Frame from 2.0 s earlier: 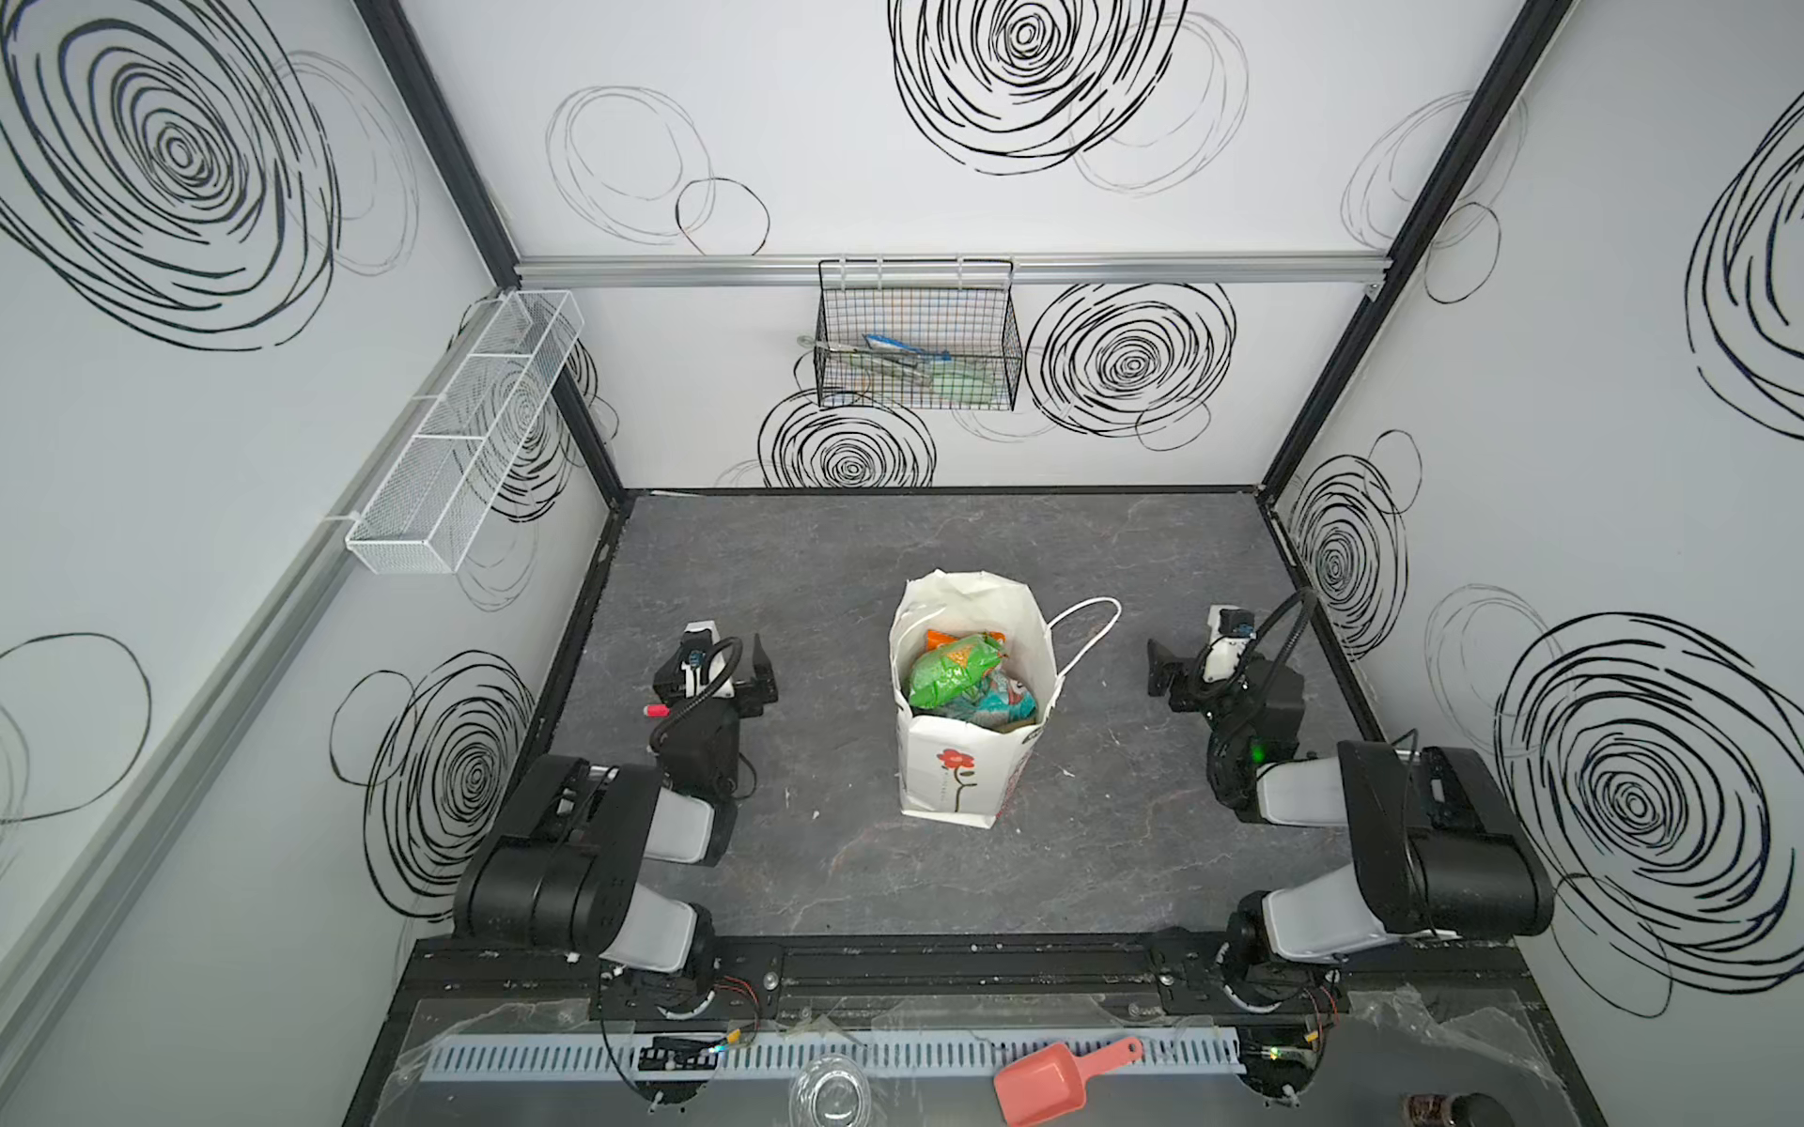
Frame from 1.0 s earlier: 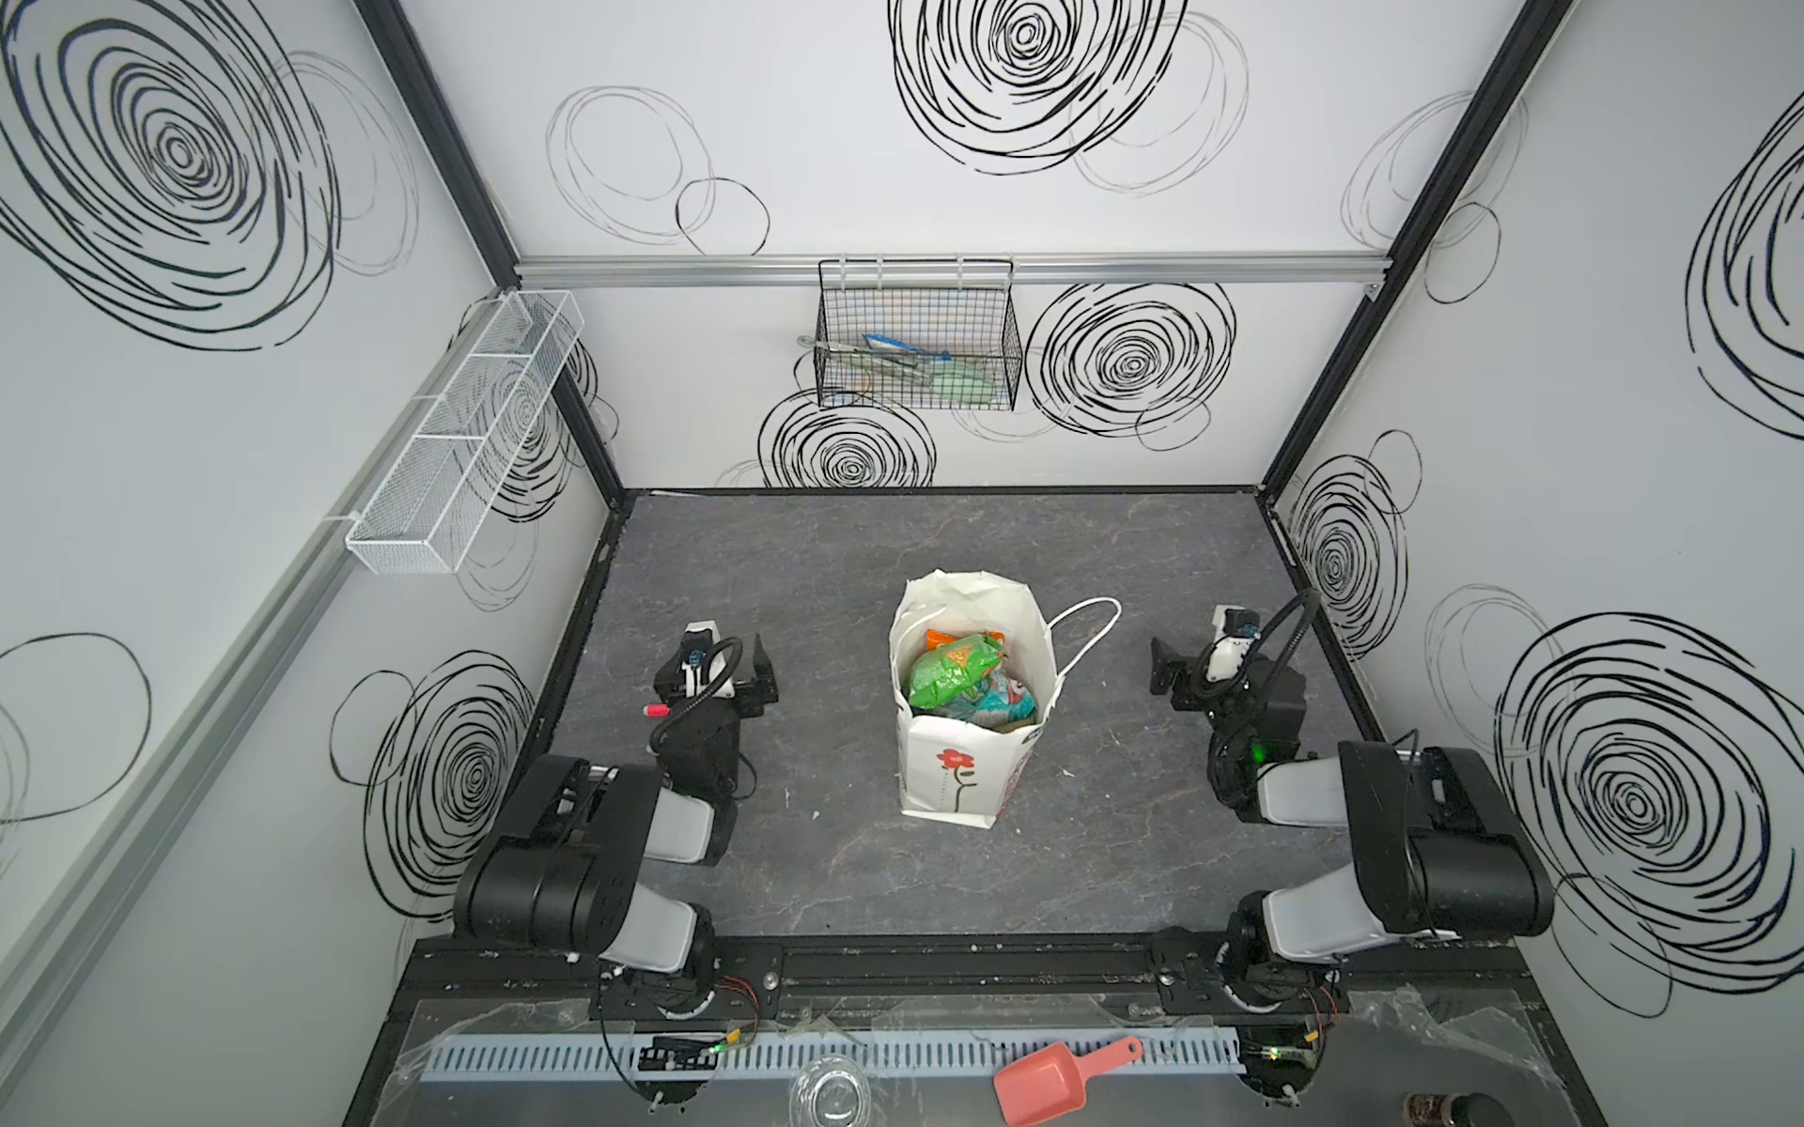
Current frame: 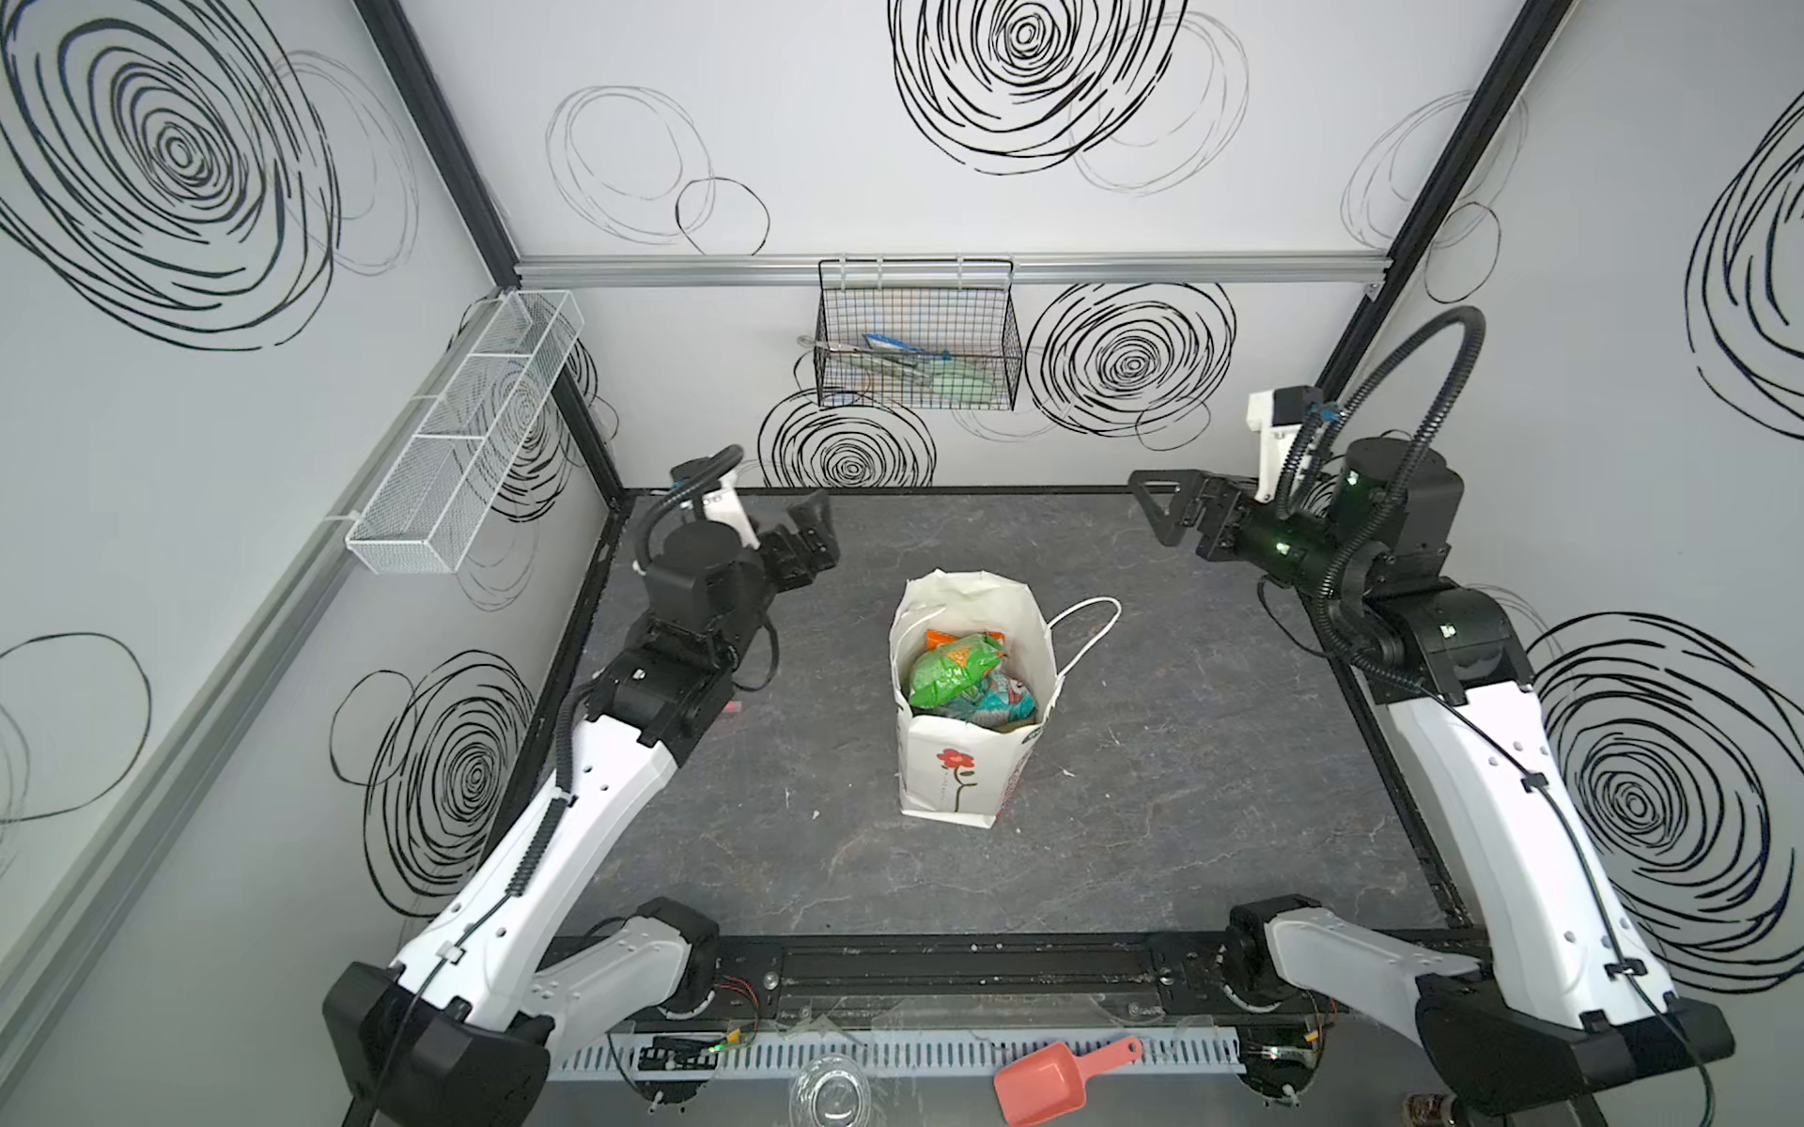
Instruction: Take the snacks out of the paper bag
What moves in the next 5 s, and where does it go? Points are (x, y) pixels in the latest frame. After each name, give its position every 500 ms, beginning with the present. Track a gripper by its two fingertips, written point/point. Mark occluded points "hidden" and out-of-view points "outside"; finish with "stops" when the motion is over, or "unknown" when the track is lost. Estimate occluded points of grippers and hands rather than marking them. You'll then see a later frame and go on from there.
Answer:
light green snack packet: (956, 671) (956, 671) (956, 671) (955, 671) (953, 674) (950, 676) (948, 642) (962, 559) (1039, 533) (1150, 565) (1127, 634)
left gripper: (820, 496)/(829, 507) (985, 597)/(981, 614) (914, 644)/(908, 650) (885, 617)/(885, 625) (887, 617)/(887, 625) (888, 617)/(888, 625) (888, 617)/(888, 625) (888, 617)/(888, 625) (902, 612)/(900, 624) (925, 605)/(920, 620) (936, 606)/(930, 620)
right gripper: (1130, 476)/(1164, 541) (997, 566)/(1028, 618) (989, 580)/(1032, 625) (936, 607)/(975, 648) (948, 629)/(975, 662) (961, 651)/(975, 676) (967, 627)/(977, 642) (993, 554)/(1000, 566) (1070, 533)/(1075, 545) (1172, 568)/(1175, 579) (1147, 628)/(1150, 637)

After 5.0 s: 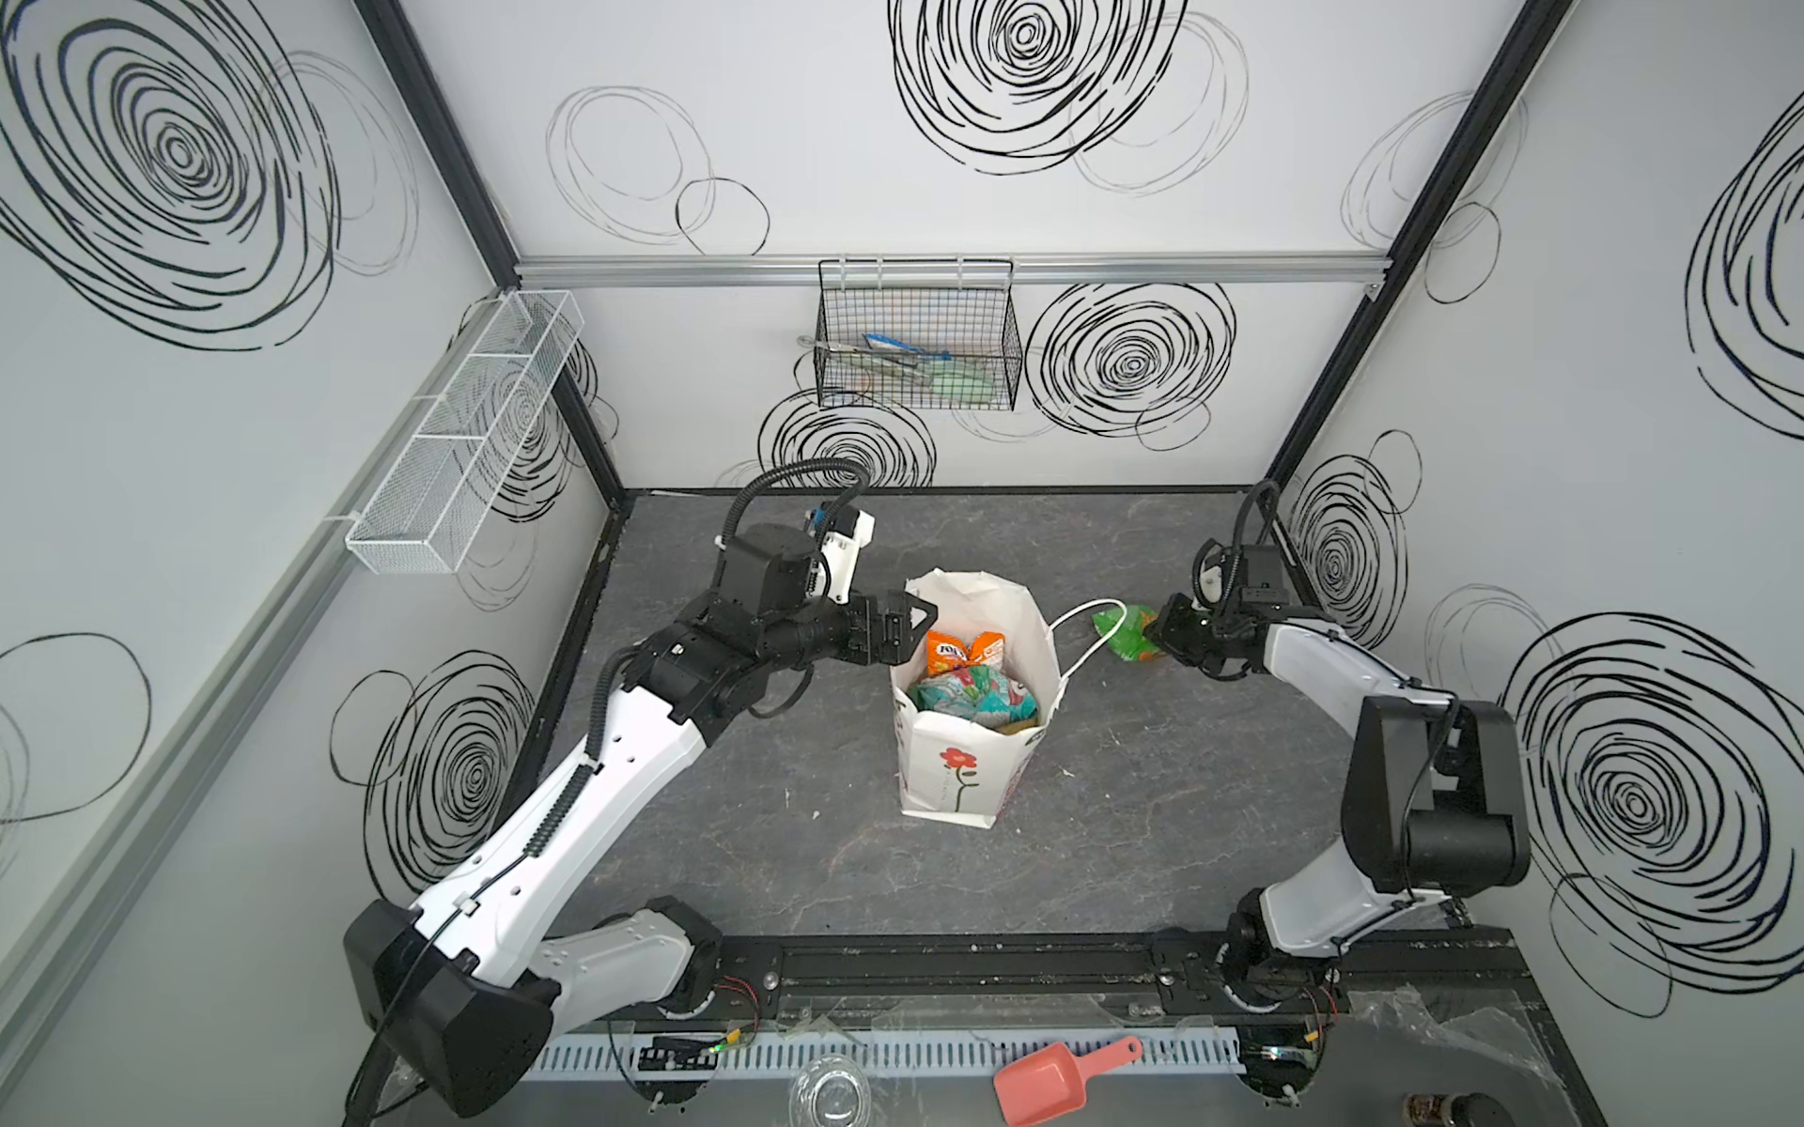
teal and pink snack packet: (975, 696) (975, 696) (975, 696) (975, 696) (977, 697) (981, 699) (984, 702) (984, 696) (995, 663) (1005, 629) (1023, 578)
left gripper: (936, 606)/(930, 620) (927, 597)/(922, 611) (1018, 544)/(1001, 575) (1056, 608)/(1032, 643) (1019, 678)/(990, 691) (1015, 699)/(984, 710) (1015, 707)/(1001, 713) (1012, 702)/(1004, 707) (1019, 662)/(1010, 670) (1025, 622)/(1016, 633) (1034, 566)/(1026, 578)
right gripper: (1147, 628)/(1150, 637) (1127, 625)/(1139, 654) (1142, 510)/(1164, 563) (1176, 527)/(1221, 605) (1164, 550)/(1218, 626) (1156, 552)/(1212, 628) (1142, 569)/(1201, 640) (1077, 611)/(1142, 673) (1079, 604)/(1139, 666) (1091, 596)/(1148, 663) (1116, 580)/(1170, 656)

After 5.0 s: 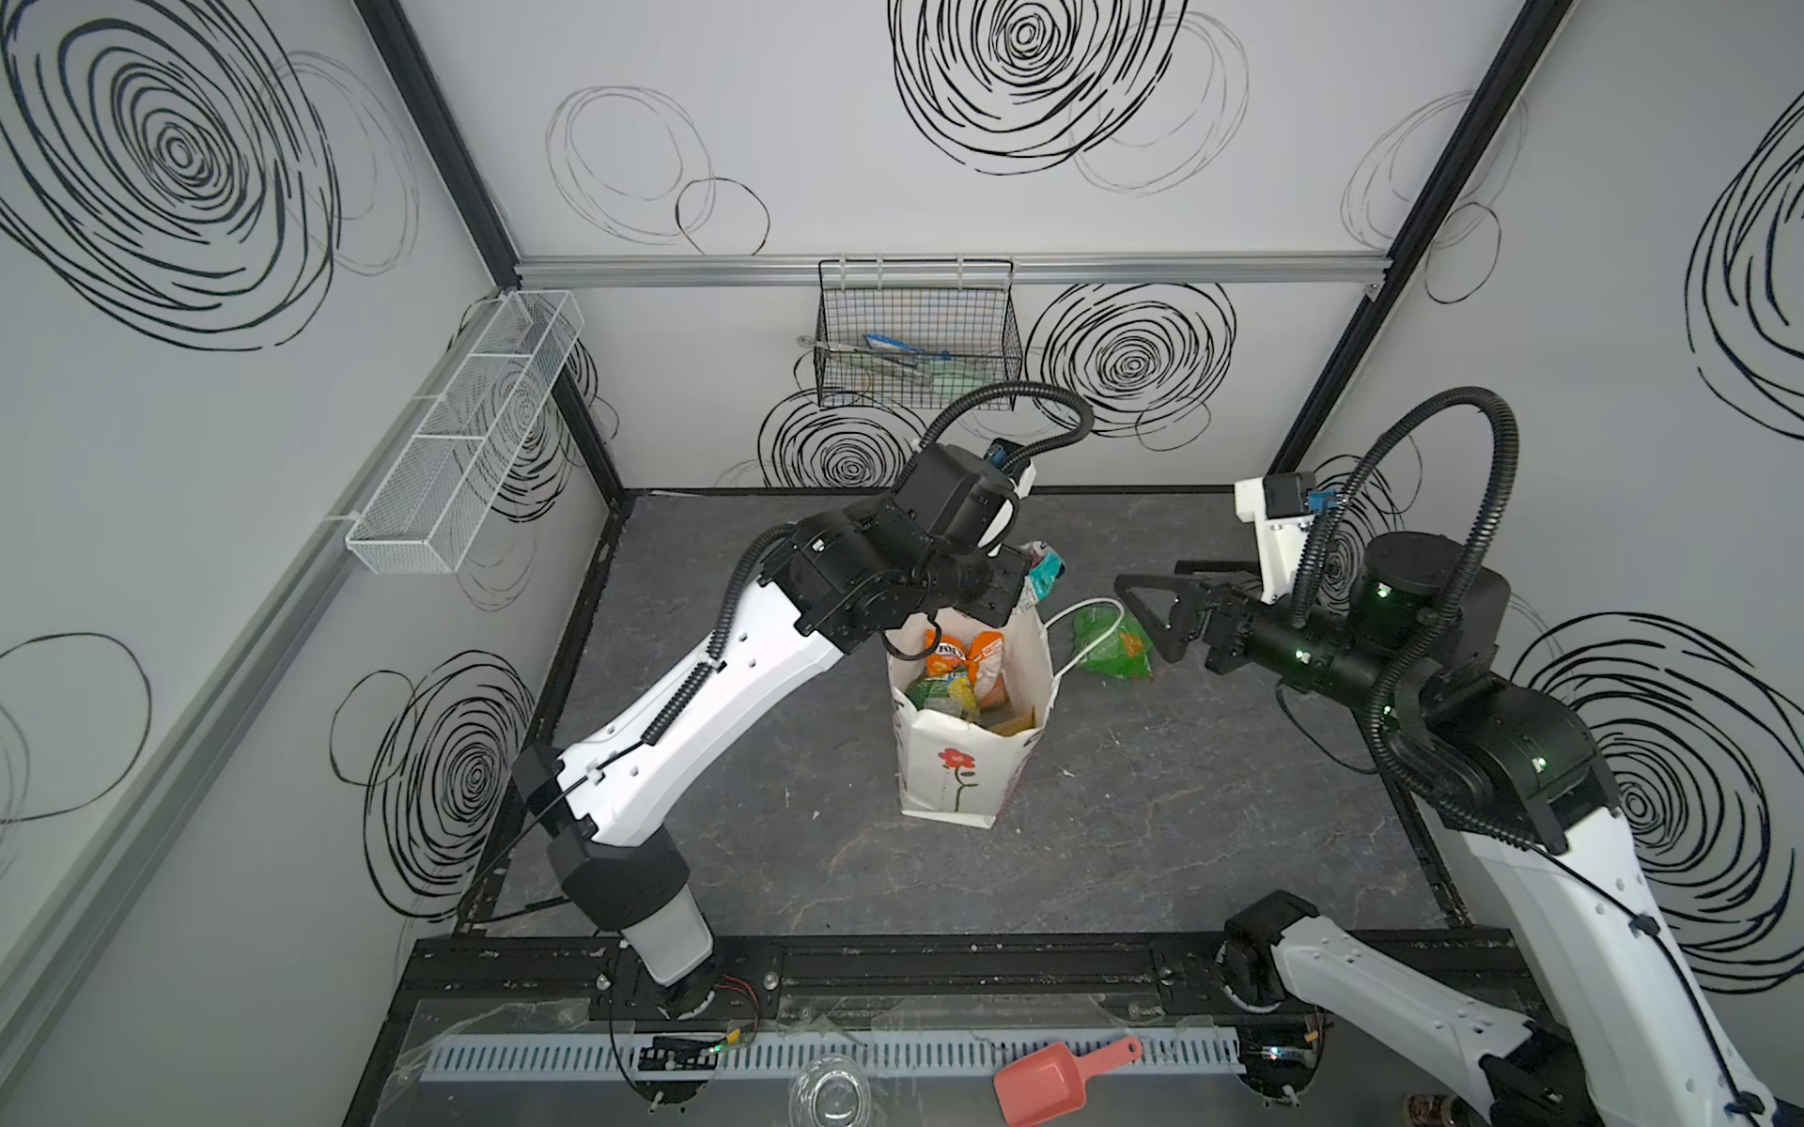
white paper bag with flower print: (967, 699) (967, 699) (967, 699) (967, 699) (967, 699) (967, 699) (967, 699) (967, 699) (930, 687) (919, 654) (925, 676)
teal and pink snack packet: (1023, 578) (916, 442) (800, 541) (791, 593) (800, 607) (800, 609) (800, 609) (800, 609) (800, 609) (800, 609) hidden
dark green and white snack packet: (944, 696) (944, 696) (944, 696) (944, 696) (944, 696) (944, 696) (944, 696) (944, 696) (916, 685) (899, 617) (919, 690)
orange snack packet: (964, 662) (964, 662) (964, 662) (964, 662) (964, 662) (964, 662) (964, 662) (961, 662) (947, 656) (944, 606) (970, 668)
yellow snack packet: (992, 721) (992, 721) (992, 721) (992, 721) (992, 721) (992, 721) (992, 721) (992, 721) (956, 718) (910, 682) (891, 724)
left gripper: (1034, 566)/(1026, 578) (913, 431)/(910, 445) (823, 521)/(820, 533) (809, 569)/(805, 585) (817, 550)/(813, 577) (862, 513)/(855, 549) (969, 558)/(949, 606) (919, 597)/(899, 645) (891, 586)/(885, 597) (947, 561)/(942, 569) (961, 592)/(956, 600)
right gripper: (1116, 580)/(1170, 656) (1119, 578)/(1173, 659) (1111, 586)/(1167, 665) (1100, 591)/(1160, 667) (1096, 594)/(1155, 671) (1091, 594)/(1150, 669) (1082, 594)/(1142, 665) (1082, 594)/(1142, 665) (1091, 580)/(1144, 654) (1085, 586)/(1139, 656) (998, 648)/(1054, 702)

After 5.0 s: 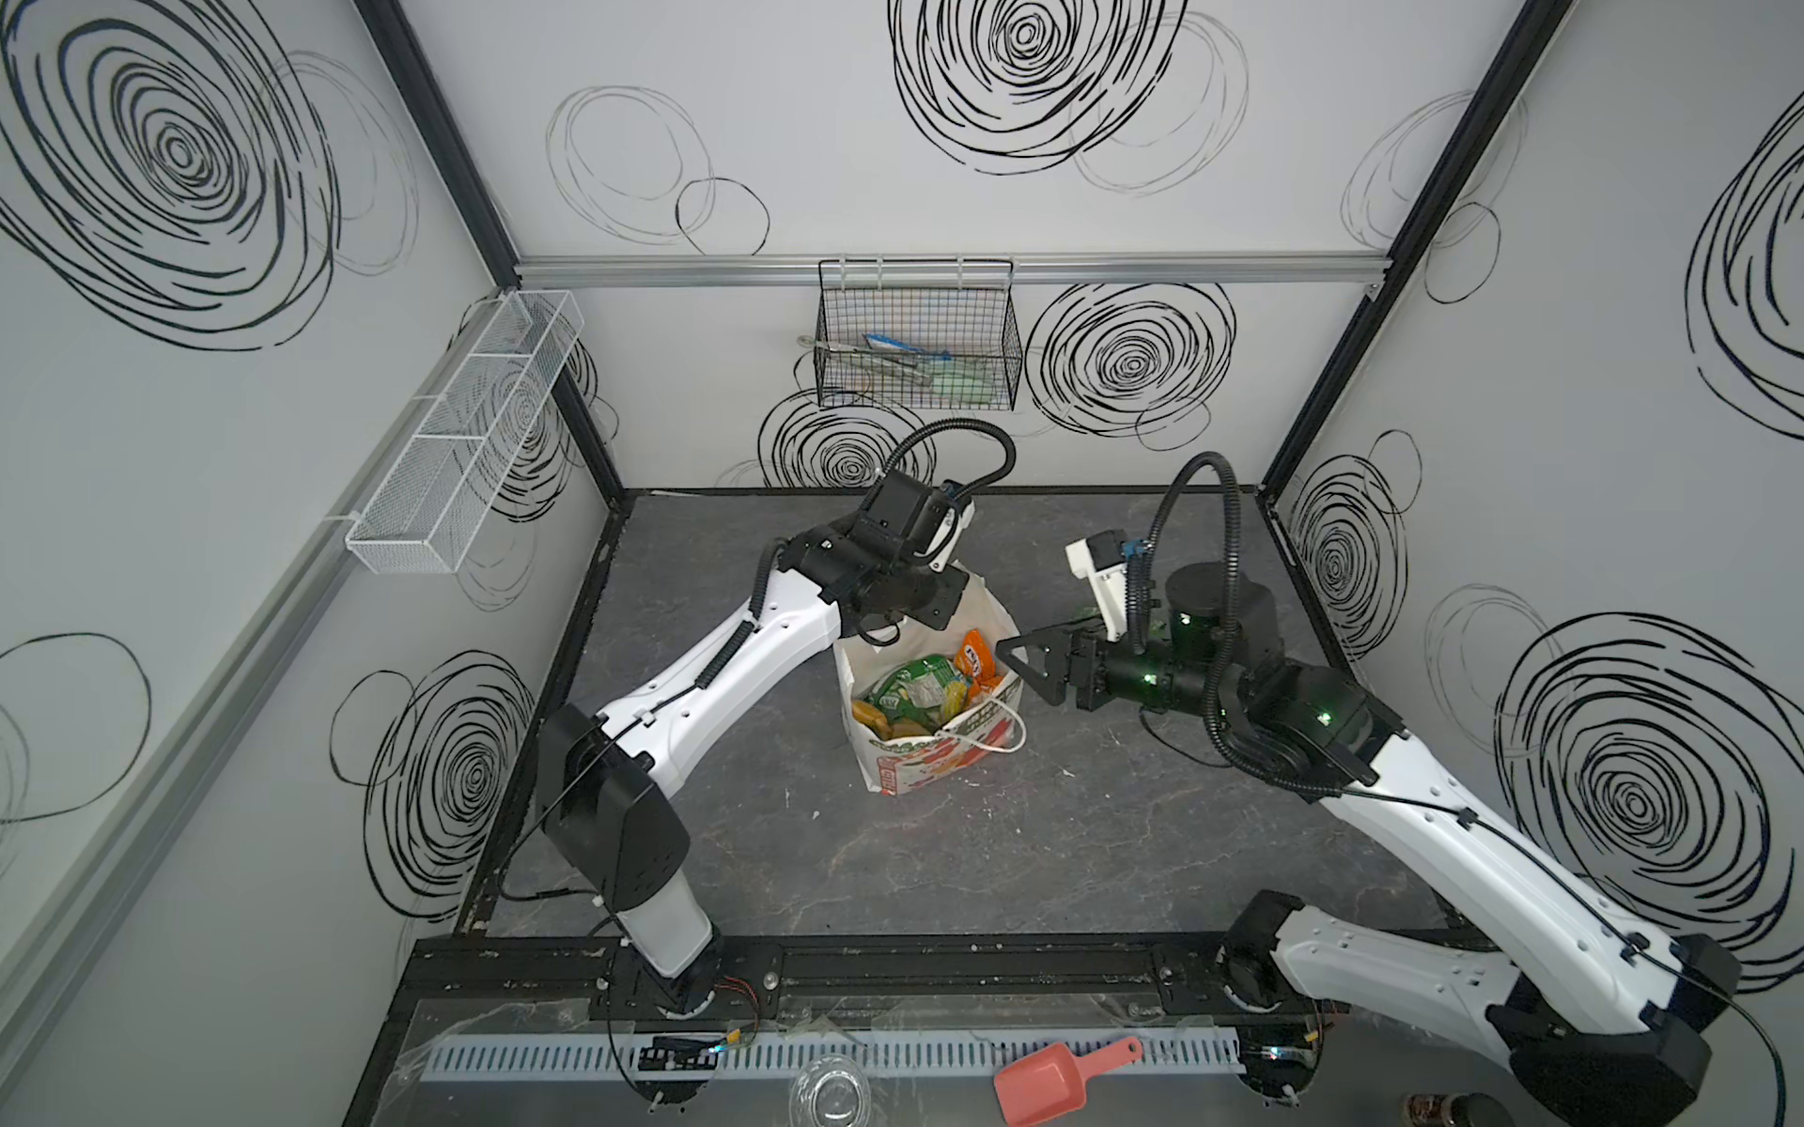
white paper bag with flower print: (925, 676) (958, 603) (944, 662) (944, 682) (947, 685) (939, 681) (938, 675) (933, 670) (930, 665) stops
dark green and white snack packet: (919, 690) (950, 597) (947, 642) hidden hidden hidden hidden hidden hidden (939, 645) (937, 645)
orange snack packet: (970, 668) (987, 563) (978, 628) hidden hidden hidden (978, 628) hidden (964, 620) stops
yellow snack packet: (891, 724) (975, 651) (987, 696) hidden (970, 730) (976, 722) (971, 725) (978, 717) (978, 710) stops
left gripper: (961, 592)/(956, 600) (964, 524)/(958, 533) (981, 572)/(975, 580) (1004, 606)/(998, 614) (998, 606)/(992, 614) (986, 592)/(980, 601) (972, 582)/(966, 590) (969, 573)/(964, 582) (966, 563)/(960, 572) (955, 557)/(949, 566) (931, 561)/(925, 570)
right gripper: (998, 648)/(1054, 702) (950, 625)/(1009, 685) (973, 687)/(1006, 730) (978, 693)/(998, 738) (975, 645)/(998, 696) (957, 642)/(979, 689) (952, 637)/(971, 683) (949, 625)/(966, 673) (944, 626)/(961, 674) (934, 632)/(957, 682) (922, 640)/(951, 689)

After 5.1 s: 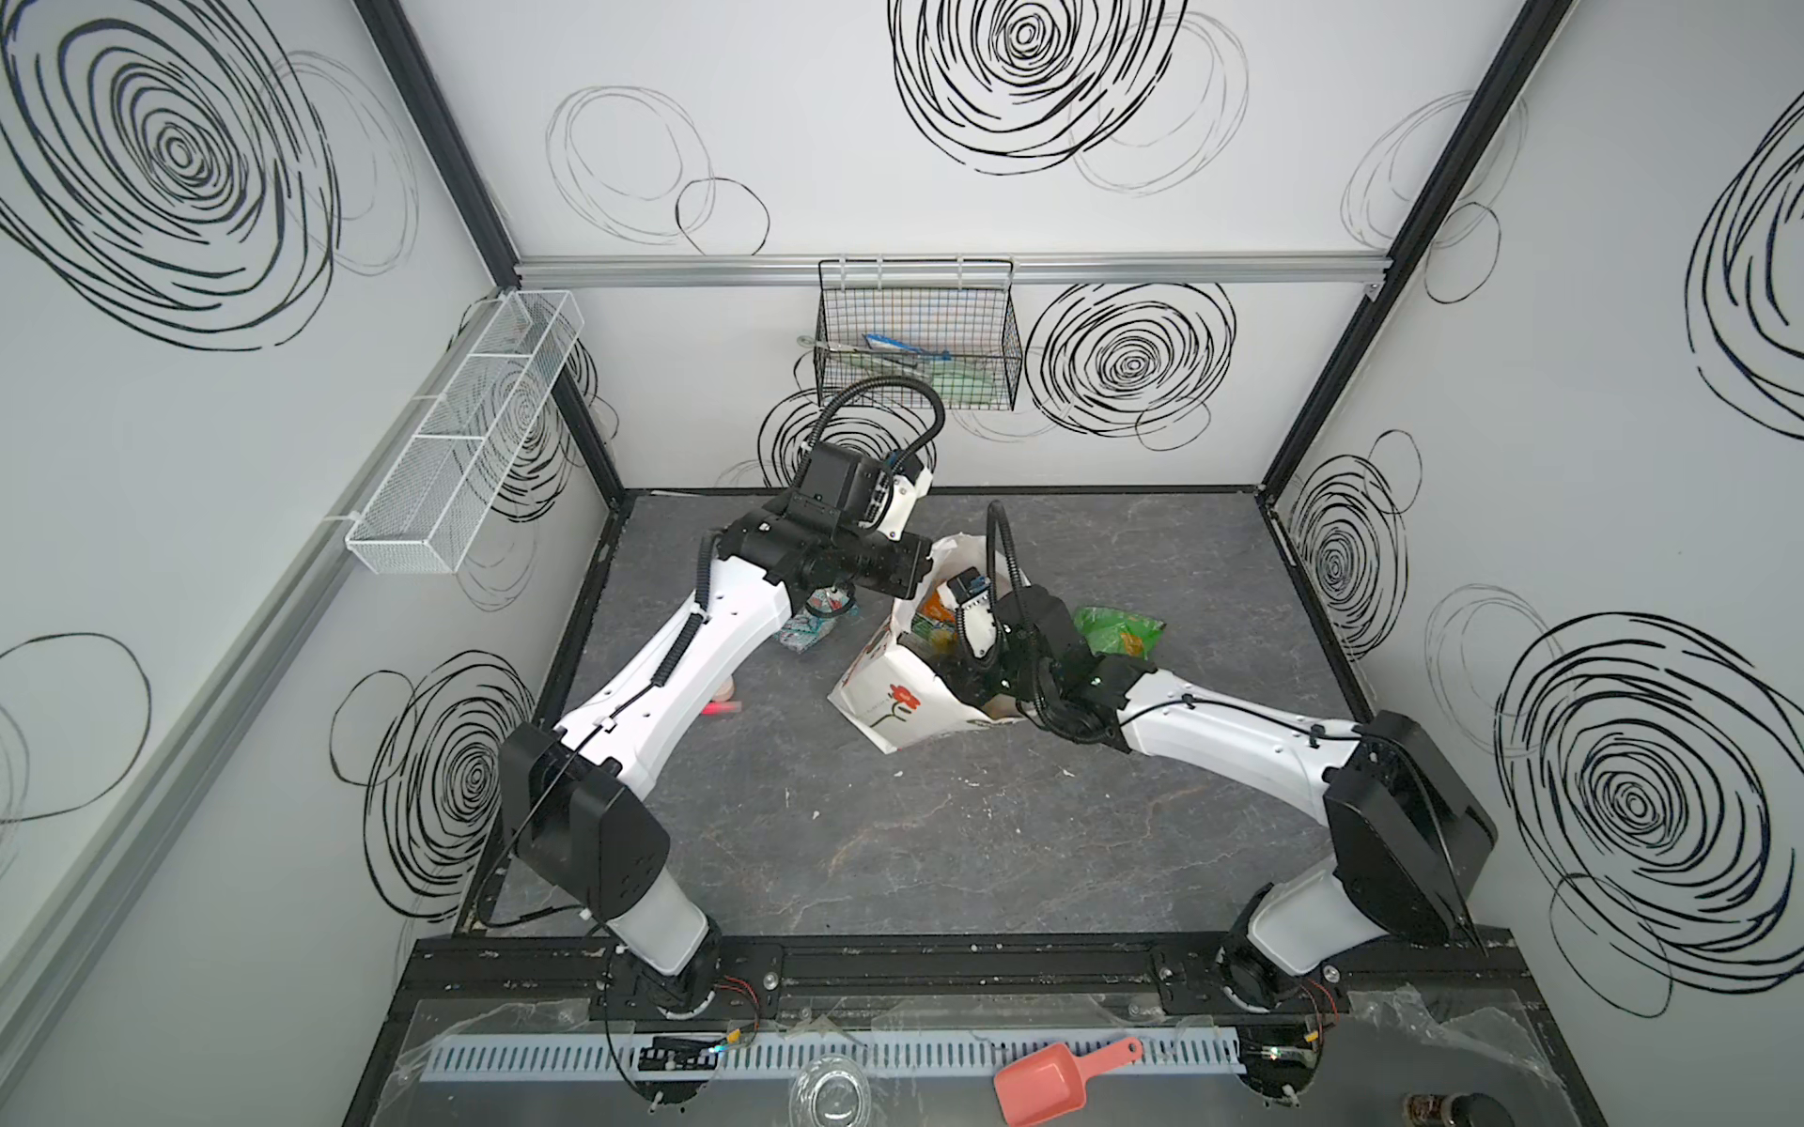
dark green and white snack packet: (936, 645) (927, 648) (925, 645) (927, 642) (932, 624) (943, 601) (996, 565) (1111, 512) (1128, 548) (1090, 613) (1075, 633)
right gripper: (919, 642)/(950, 690) (911, 651)/(933, 684) (919, 656)/(927, 671) (927, 656)/(933, 668) (933, 638)/(939, 649) (948, 613)/(954, 624) (1004, 574)/(1010, 585) (1119, 523)/(1125, 534) (1138, 551)/(1142, 563) (1094, 600)/(1100, 620) (1083, 586)/(1100, 625)

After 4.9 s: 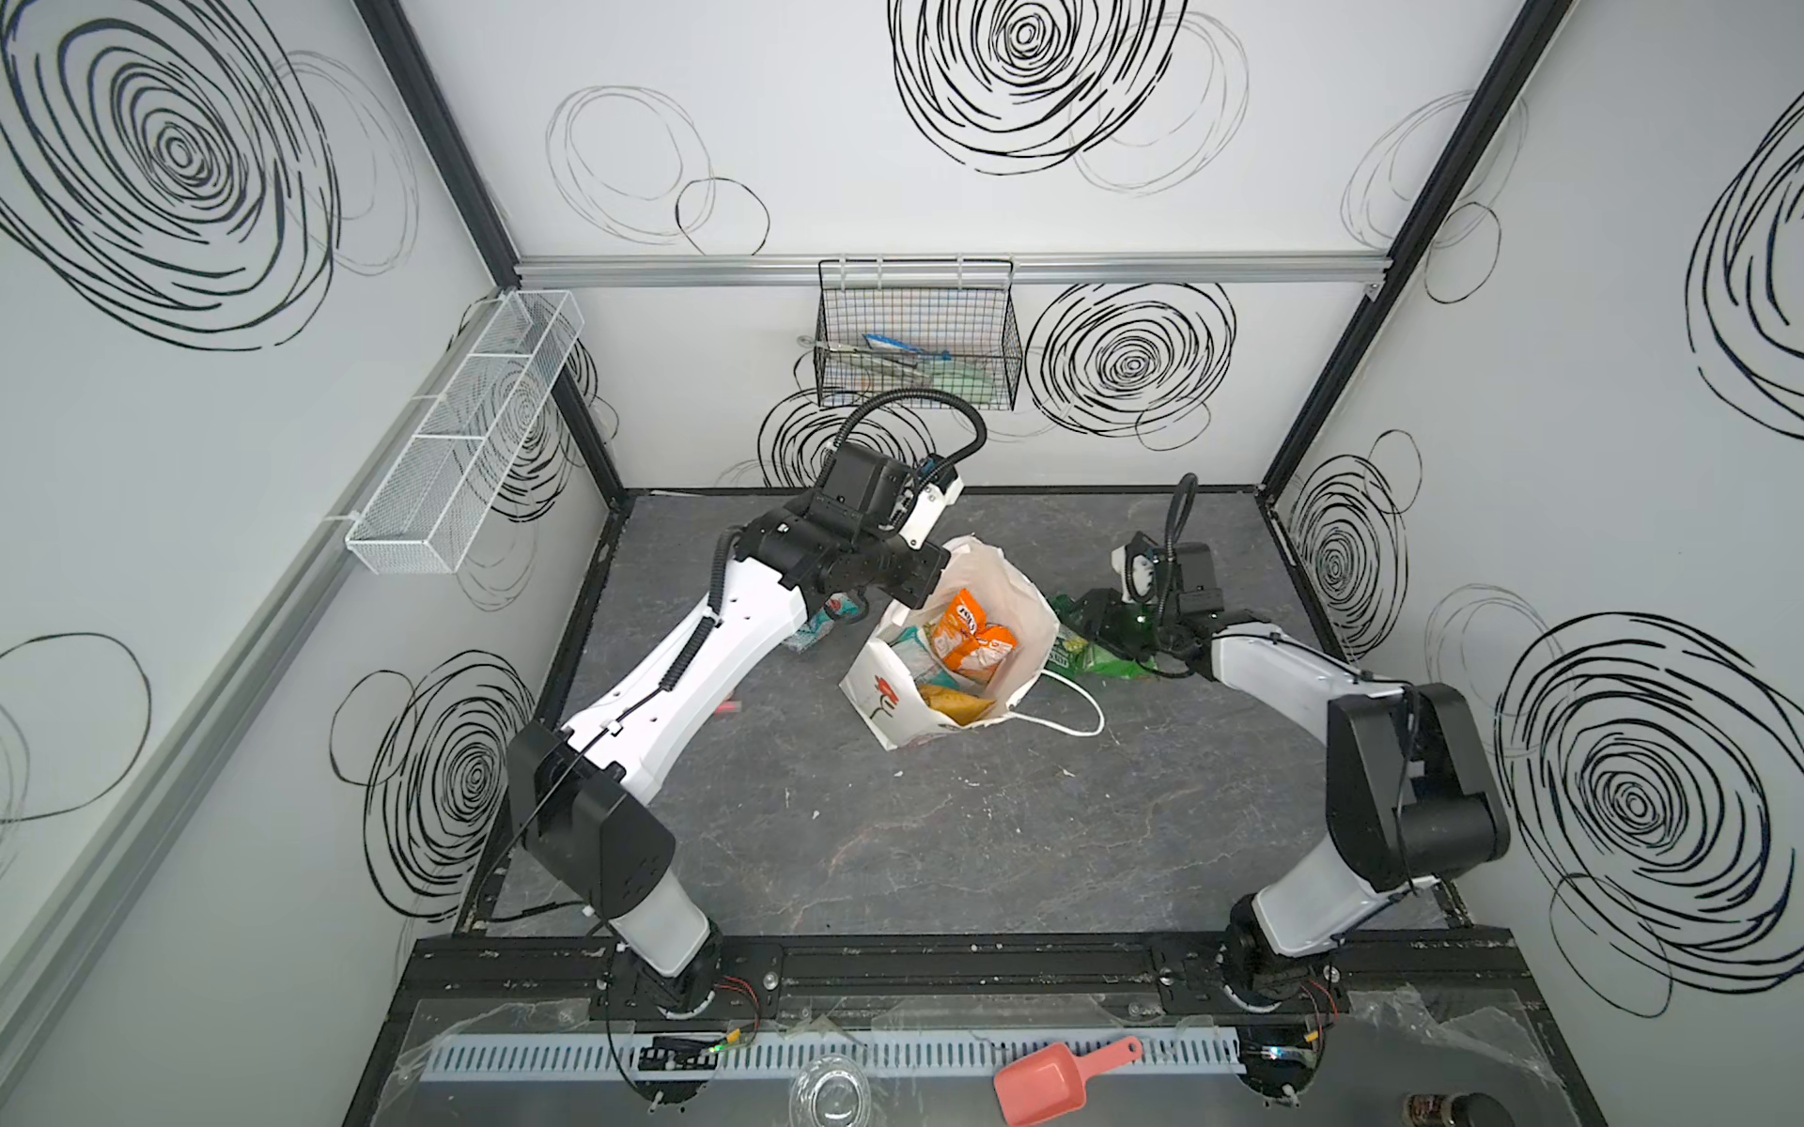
white paper bag with flower print: (950, 642) (953, 652) (952, 654) (950, 654) (950, 653) (948, 651) (952, 653) (948, 647) (947, 640) (947, 634) (939, 594)
orange snack packet: (970, 637) (982, 651) (981, 649) (974, 644) (966, 640) (961, 642) (961, 636) (961, 630) (973, 611) (995, 578) (1065, 493)
yellow snack packet: (956, 704) (951, 718) (959, 721) (964, 718) (977, 705) (972, 706) (983, 699) (981, 699) (981, 690) (970, 687) (939, 654)
left gripper: (939, 575)/(933, 583) (978, 599)/(973, 608) (976, 595)/(971, 603) (973, 589)/(967, 597) (974, 588)/(968, 596) (964, 580)/(958, 588) (961, 574)/(955, 583) (957, 570)/(951, 579) (953, 566)/(947, 575) (944, 563)/(939, 572) (936, 535)/(930, 544)
right gripper: (1074, 603)/(1085, 637) (1065, 577)/(1100, 629) (979, 639)/(1024, 693) (963, 647)/(999, 694) (967, 652)/(990, 695) (952, 627)/(974, 669) (952, 633)/(965, 660) (964, 625)/(971, 642) (978, 600)/(984, 611) (1004, 572)/(1009, 583) (1091, 490)/(1096, 504)

